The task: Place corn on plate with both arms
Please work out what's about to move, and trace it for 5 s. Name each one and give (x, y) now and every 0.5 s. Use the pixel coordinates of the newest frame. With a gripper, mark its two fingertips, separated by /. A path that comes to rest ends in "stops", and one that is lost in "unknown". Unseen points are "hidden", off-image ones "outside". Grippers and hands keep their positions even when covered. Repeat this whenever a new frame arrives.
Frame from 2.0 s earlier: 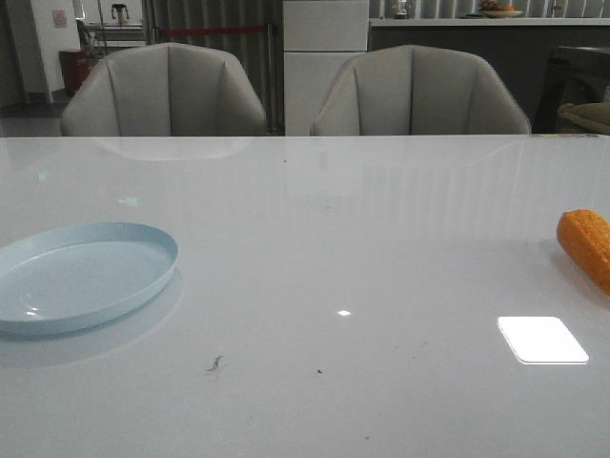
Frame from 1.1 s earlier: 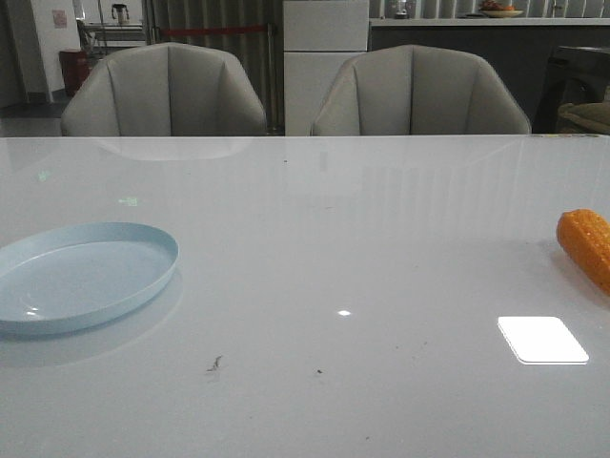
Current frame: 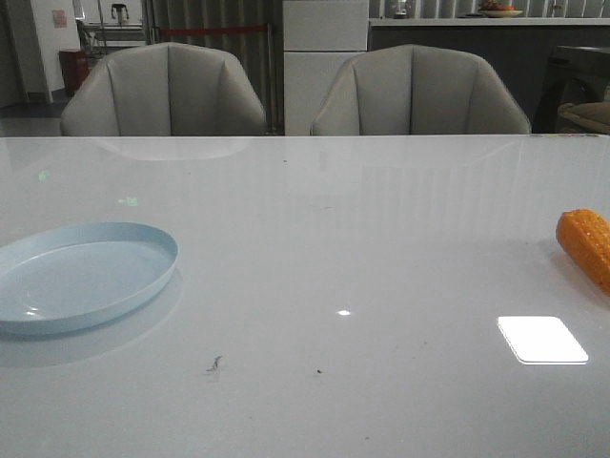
light blue plate: (77, 277) (77, 277) (77, 277) (77, 277) (77, 277) (77, 277) (77, 277) (77, 277) (83, 262) (128, 153) (201, 185)
robot's left gripper: outside outside outside outside outside outside outside outside/(4, 289) outside (37, 129)/(48, 127) (183, 95)/(192, 90)

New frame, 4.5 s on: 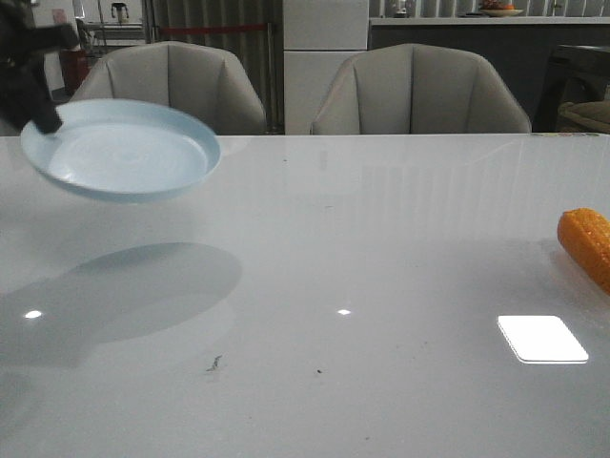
light blue plate: (121, 150) (195, 182) (268, 215) (315, 244) (322, 259) stops
robot's left gripper: (29, 145)/(40, 143) (170, 88)/(179, 84) (235, 204)/(245, 201) (229, 221)/(249, 217) (226, 162)/(246, 158) outside outside outside outside outside outside
robot's right gripper: outside outside outside outside outside outside outside outside outside (596, 181)/outside (574, 237)/outside

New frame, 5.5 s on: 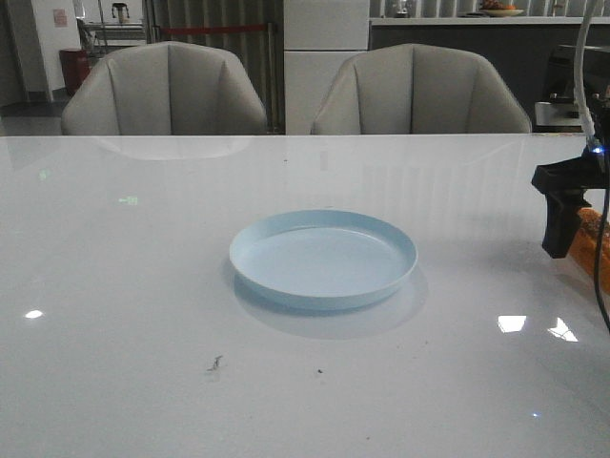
orange corn cob: (598, 252) (596, 250) (478, 158) (397, 156) (346, 224) (332, 241) stops
robot's right gripper: (563, 257)/outside (570, 255)/outside (470, 147)/(511, 145) (307, 144)/(346, 139) (302, 241)/(340, 231) (297, 245)/(345, 235) (314, 128)/(365, 124) outside outside outside outside

